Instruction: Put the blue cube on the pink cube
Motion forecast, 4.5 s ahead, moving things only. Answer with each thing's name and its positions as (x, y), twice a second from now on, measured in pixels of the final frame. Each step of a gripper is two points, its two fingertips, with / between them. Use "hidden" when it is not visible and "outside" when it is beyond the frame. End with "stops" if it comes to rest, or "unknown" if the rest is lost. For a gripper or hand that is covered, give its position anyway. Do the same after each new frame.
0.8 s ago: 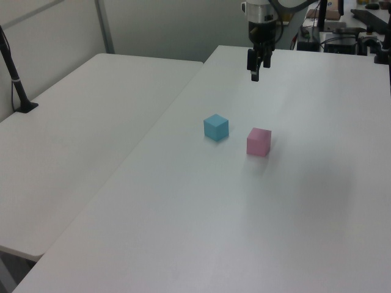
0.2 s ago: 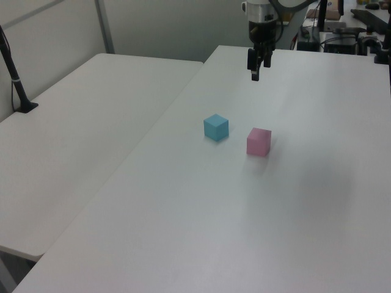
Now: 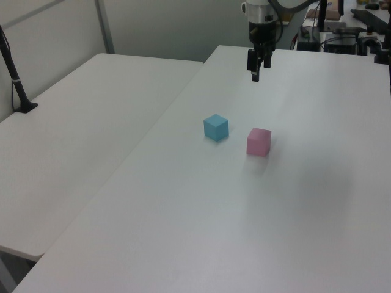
blue cube: (216, 128) (216, 128) (216, 128) (217, 127) (217, 127) (215, 123) (232, 114) (252, 118) (258, 125) (258, 125)
gripper: (267, 68)/(256, 81) (247, 96)/(231, 106) (234, 118)/(216, 125) (231, 116)/(212, 123) (227, 121)/(208, 129) (221, 122)/(211, 129) (236, 111)/(227, 119) (260, 113)/(252, 122) (265, 118)/(253, 133) (262, 101)/(248, 116)

